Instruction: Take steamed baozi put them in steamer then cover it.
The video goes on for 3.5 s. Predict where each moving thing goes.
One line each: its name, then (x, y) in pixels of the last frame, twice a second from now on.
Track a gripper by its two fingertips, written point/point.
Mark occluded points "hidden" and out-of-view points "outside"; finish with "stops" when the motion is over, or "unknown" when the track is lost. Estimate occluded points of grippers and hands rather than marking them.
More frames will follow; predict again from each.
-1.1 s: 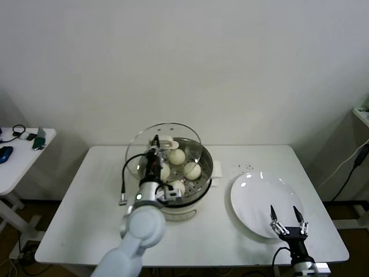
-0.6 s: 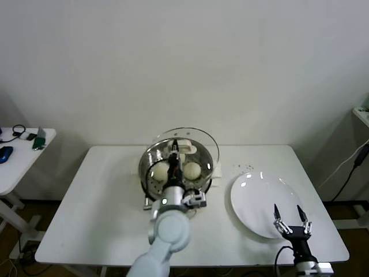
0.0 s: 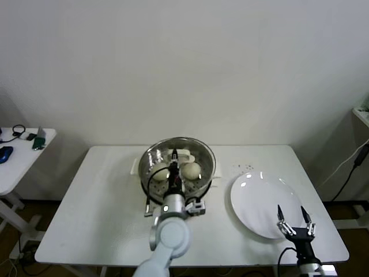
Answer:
robot's left gripper: (175, 148)/(176, 149) (172, 149)/(172, 151) (172, 149)/(172, 151) (172, 147)/(173, 154) (169, 144)/(175, 161) (126, 144)/(147, 158) (95, 172)/(120, 177) (95, 196)/(119, 197)
robot's right gripper: (299, 208)/(276, 206) (301, 208)/(277, 207) (301, 208)/(277, 207) (298, 207)/(274, 206) (297, 208)/(274, 206) (296, 205)/(271, 204) (292, 206)/(268, 206) (290, 207)/(266, 207)

